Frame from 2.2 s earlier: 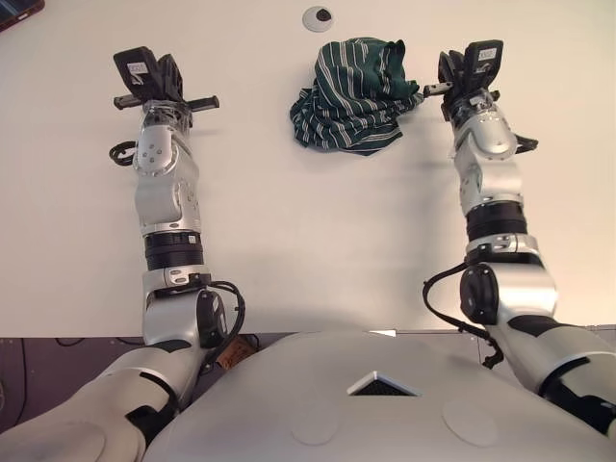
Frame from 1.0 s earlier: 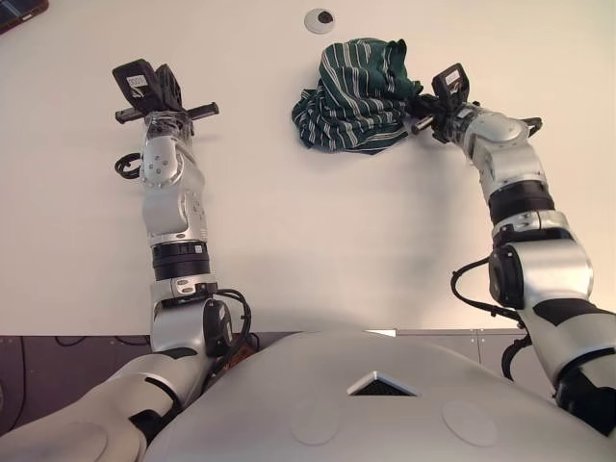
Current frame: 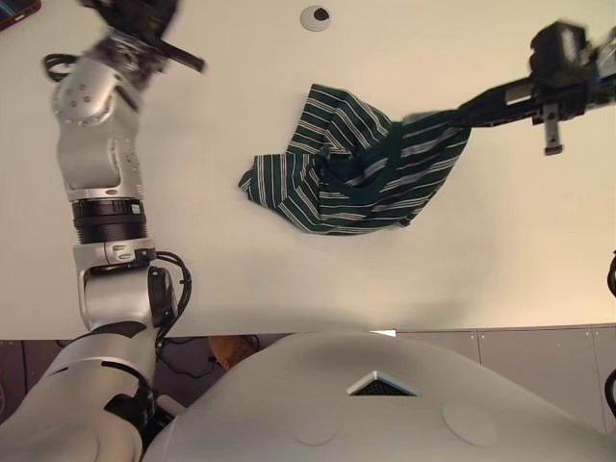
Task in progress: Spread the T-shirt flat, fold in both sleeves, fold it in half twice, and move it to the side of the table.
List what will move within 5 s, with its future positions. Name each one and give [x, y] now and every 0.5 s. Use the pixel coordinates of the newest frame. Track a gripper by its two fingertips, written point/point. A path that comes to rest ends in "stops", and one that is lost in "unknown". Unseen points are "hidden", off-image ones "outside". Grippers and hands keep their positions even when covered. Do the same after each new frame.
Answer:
green striped T-shirt: [356, 167] [353, 168] [350, 168] [354, 102] [320, 17] [275, 49] [305, 121] [315, 154] [335, 145] [347, 141] [351, 140]
left gripper: outside [318, 142]/[324, 160] [332, 157]/[333, 162] [266, 43]/[269, 49] outside outside [244, 172]/[247, 184] [230, 215]/[243, 231] [198, 191]/[216, 200] [212, 187]/[222, 192] [246, 178]/[253, 183]
right gripper: [454, 120]/[456, 113] [444, 146]/[447, 140] [426, 152]/[429, 145] [484, 8]/[485, 2] outside outside [432, 186]/[431, 175] [392, 186]/[395, 170] [380, 100]/[386, 90] [394, 95]/[399, 87] [403, 76]/[409, 68]

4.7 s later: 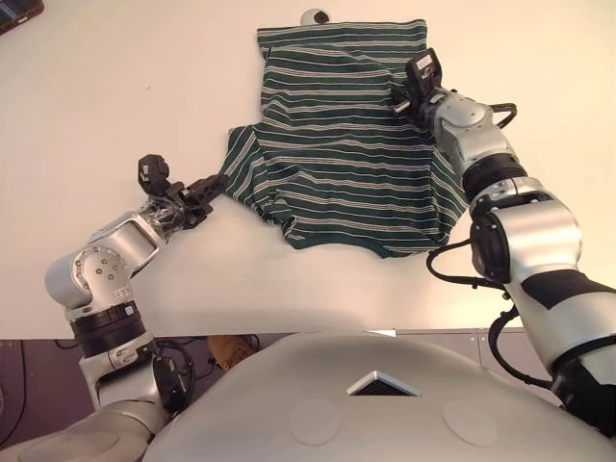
left gripper: [222, 176]/[228, 180] [262, 180]/[269, 185] [288, 178]/[298, 187] [263, 160]/[279, 174] [257, 156]/[272, 168] [255, 158]/[269, 169] [254, 161]/[269, 171] [252, 162]/[267, 172] [248, 160]/[264, 169] [233, 159]/[250, 171] [258, 213]/[260, 192]
right gripper: [390, 94]/[396, 87] [412, 64]/[418, 56] [436, 68]/[442, 59] [462, 180]/[467, 172] [451, 186]/[455, 180] [437, 160]/[440, 154] [466, 188]/[472, 180] [468, 193]/[471, 187] [445, 154]/[448, 149] [391, 172]/[394, 166] [418, 236]/[413, 216]

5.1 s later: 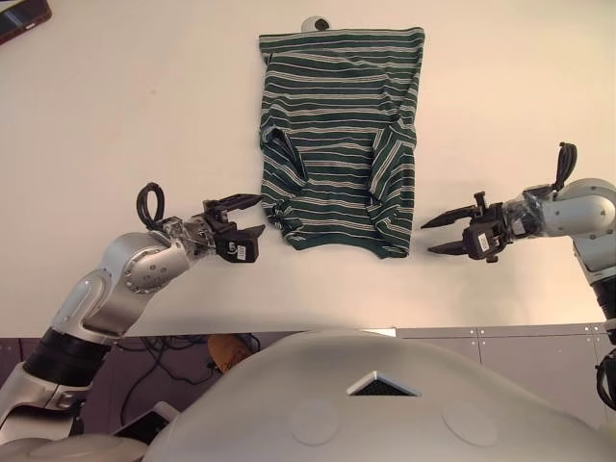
green striped T-shirt: [340, 139] [340, 139] [363, 203] [364, 145] [367, 126] [389, 113] [381, 121] [365, 148] [354, 172] [336, 167] [323, 164]
left gripper: [266, 226]/[264, 196] [284, 222]/[288, 208] [282, 291]/[282, 285] [286, 88]/[292, 94] [292, 65]/[297, 71] [308, 87]/[314, 93] [315, 158]/[320, 165] [263, 149]/[269, 156] [298, 167]/[302, 175] [266, 173]/[271, 184] [243, 182]/[248, 192]
right gripper: [427, 250]/[421, 227] [404, 232]/[400, 220] [435, 303]/[433, 297] [409, 153]/[411, 147] [428, 95]/[431, 88] [453, 71]/[459, 61] [441, 55]/[450, 46] [408, 132]/[409, 125] [403, 157]/[405, 151] [402, 174]/[402, 161] [400, 190]/[399, 172]

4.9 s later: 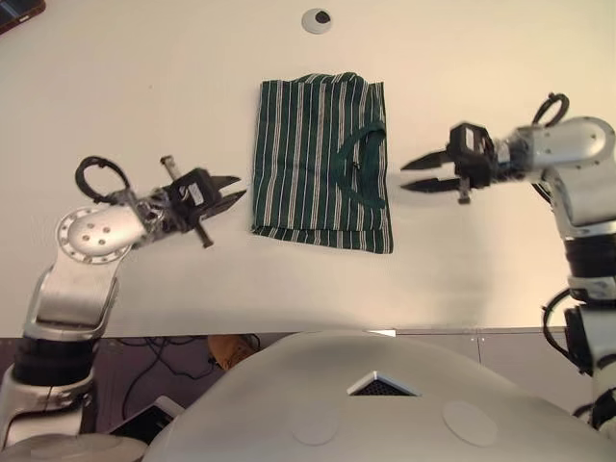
green striped T-shirt: [322, 164] [323, 164] [324, 165] [326, 171] [331, 183] [324, 147] [327, 133] [425, 116] [487, 125] [534, 141] [580, 157]
left gripper: [241, 178]/[246, 191] [252, 200]/[256, 198] [263, 222]/[265, 205] [268, 230]/[270, 220] [274, 236]/[275, 232] [267, 130]/[270, 134] [198, 83]/[207, 83] [190, 78]/[201, 75] [192, 84]/[202, 81] [192, 91]/[201, 87] [192, 98]/[199, 94]
right gripper: [400, 187]/[400, 168] [397, 205]/[395, 185] [393, 223]/[389, 202] [391, 238]/[381, 220] [397, 236]/[395, 231] [377, 153]/[378, 147] [377, 61]/[387, 57] [424, 61]/[433, 52] outside outside outside

